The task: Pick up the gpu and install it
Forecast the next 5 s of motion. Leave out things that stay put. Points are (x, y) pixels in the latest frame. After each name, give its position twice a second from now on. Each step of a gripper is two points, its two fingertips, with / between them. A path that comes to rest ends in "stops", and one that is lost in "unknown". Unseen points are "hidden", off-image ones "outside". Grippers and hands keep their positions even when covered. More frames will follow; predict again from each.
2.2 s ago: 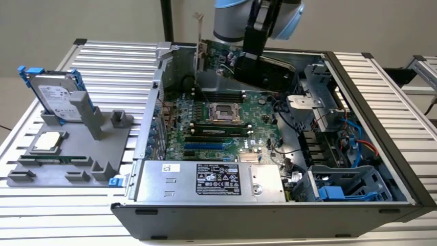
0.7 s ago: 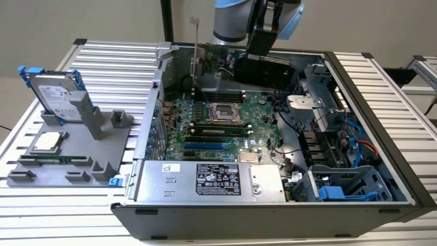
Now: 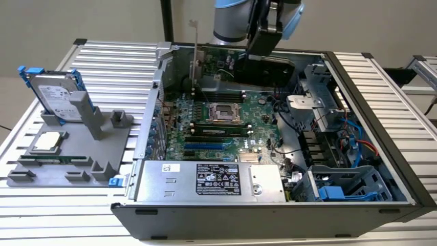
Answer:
gripper: (249, 65)/(249, 65) (249, 65)/(249, 65) (249, 65)/(249, 65) (249, 66)/(249, 66) (249, 68)/(249, 68) (248, 70)/(248, 70) (248, 70)/(248, 70) stops

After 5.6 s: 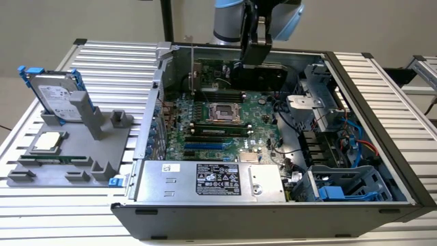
graphics card: (238, 74) (235, 72) (234, 71) (234, 70) (234, 70) (233, 70) (233, 68) stops
gripper: (244, 72)/(244, 72) (241, 70)/(241, 70) (240, 69)/(240, 69) (240, 68)/(240, 68) (240, 68)/(240, 68) (239, 67)/(239, 67) (239, 66)/(239, 66) stops

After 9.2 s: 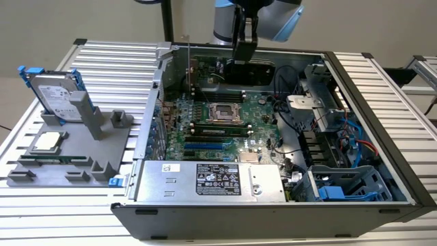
graphics card: (230, 70) (230, 73) (230, 76) (229, 79) (229, 81) (229, 82) (229, 83) (229, 83) (229, 83) (228, 85) (227, 88)
gripper: (236, 68)/(236, 68) (236, 71)/(236, 71) (235, 74)/(235, 74) (235, 76)/(235, 76) (235, 79)/(235, 79) (235, 80)/(235, 80) (235, 81)/(235, 81) (235, 81)/(235, 81) (234, 81)/(234, 81) (234, 83)/(234, 83) (232, 86)/(232, 86)

